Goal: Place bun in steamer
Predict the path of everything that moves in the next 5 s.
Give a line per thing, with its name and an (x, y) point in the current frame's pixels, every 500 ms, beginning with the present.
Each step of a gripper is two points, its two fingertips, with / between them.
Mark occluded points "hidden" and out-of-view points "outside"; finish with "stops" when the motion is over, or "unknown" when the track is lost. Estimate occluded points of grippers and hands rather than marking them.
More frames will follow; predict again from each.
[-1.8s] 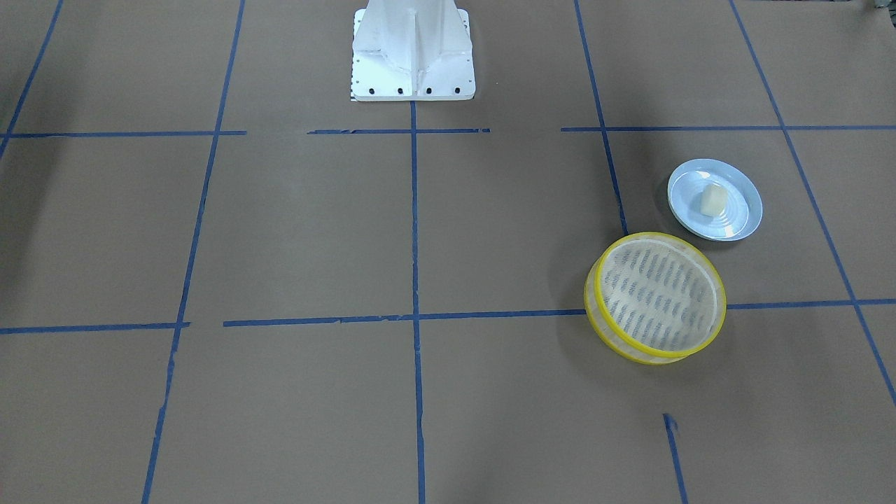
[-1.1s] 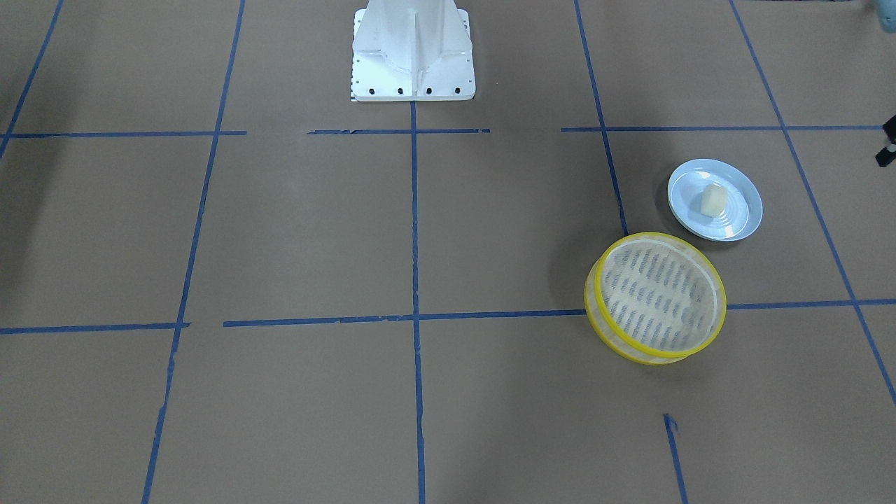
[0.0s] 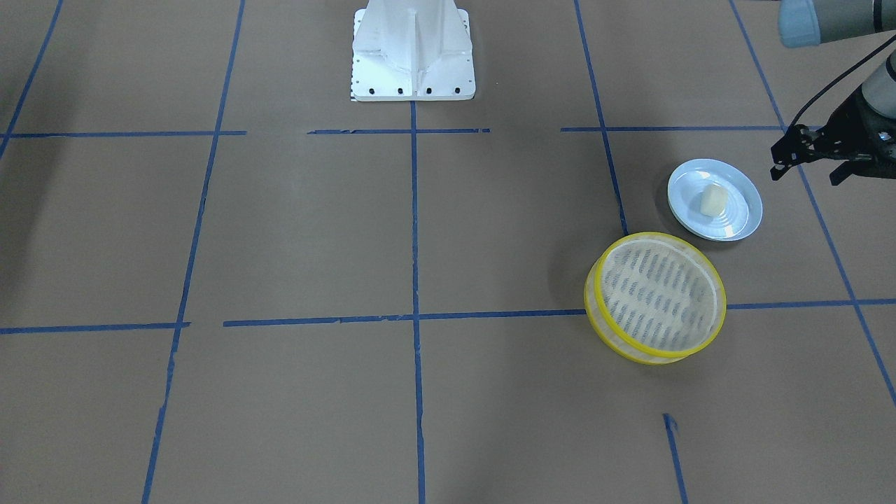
small white bun: (714, 200) (714, 200) (714, 200) (714, 200) (714, 200) (713, 201) (713, 201) (712, 202) (714, 202) (738, 196) (757, 206)
robot's left gripper: (831, 181)/(775, 177) (794, 181)/(745, 180) (751, 179)/(706, 180) (744, 188)/(701, 189) (739, 195)/(696, 196) (733, 196)/(691, 195) (728, 197)/(693, 197) (720, 198)/(699, 198) (715, 198)/(704, 198) (721, 193)/(714, 192) (784, 178)/(776, 178)

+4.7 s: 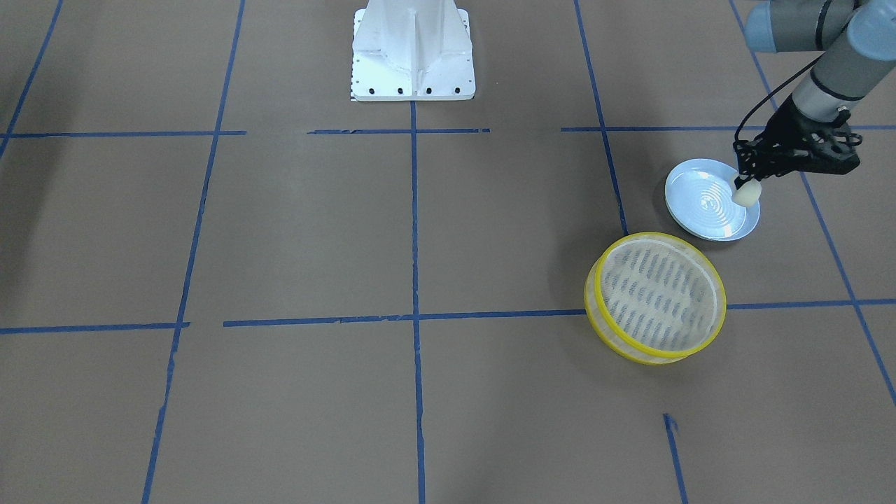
small white bun: (746, 193) (763, 213) (765, 235) (701, 263) (661, 282) stops
robot's left gripper: (745, 188)/(738, 187) (793, 182)/(785, 182) (763, 230)/(753, 230) (676, 271)/(668, 270) (660, 279)/(653, 279) (675, 281)/(637, 278) (715, 274)/(658, 267) (881, 246)/(809, 234) outside outside outside

